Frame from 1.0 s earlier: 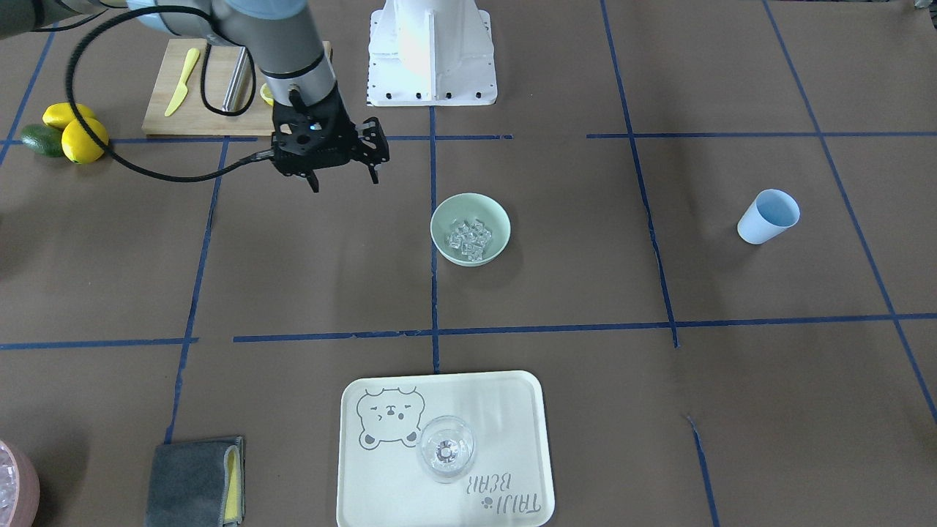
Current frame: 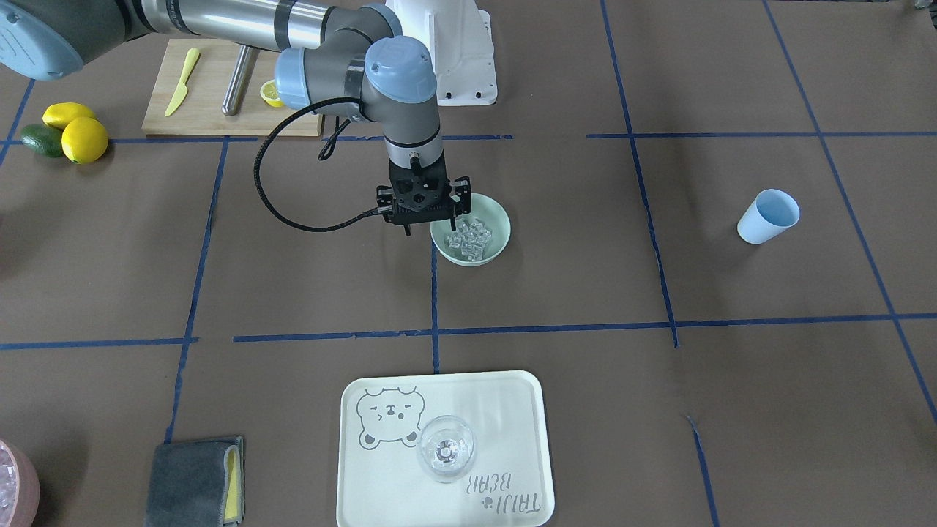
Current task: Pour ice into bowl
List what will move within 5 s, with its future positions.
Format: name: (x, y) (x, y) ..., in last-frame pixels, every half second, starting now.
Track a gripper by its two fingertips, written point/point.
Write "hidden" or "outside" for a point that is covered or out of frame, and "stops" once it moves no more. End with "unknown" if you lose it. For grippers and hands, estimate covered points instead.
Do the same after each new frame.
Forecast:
green bowl with ice: (470, 230) (471, 229) (473, 227) (443, 225) (405, 222) (335, 222) (244, 224) (152, 226) (107, 229) (99, 234) (97, 236)
robot's right gripper: (454, 231)/(413, 236) (443, 236)/(423, 238) (436, 236)/(433, 236) (427, 228)/(424, 228) (331, 233)/(328, 234) (203, 234)/(201, 235) (99, 226)/(96, 227) (72, 237)/(69, 237) (63, 245)/(61, 246) (64, 247)/(50, 249) (6, 244)/outside

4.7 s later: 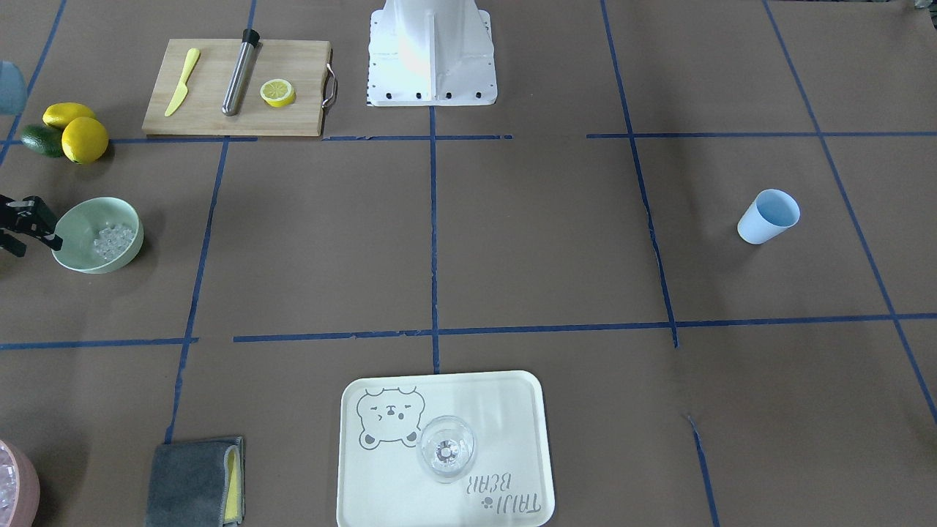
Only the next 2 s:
robot's right gripper: (56, 248)/(24, 253) outside outside outside outside

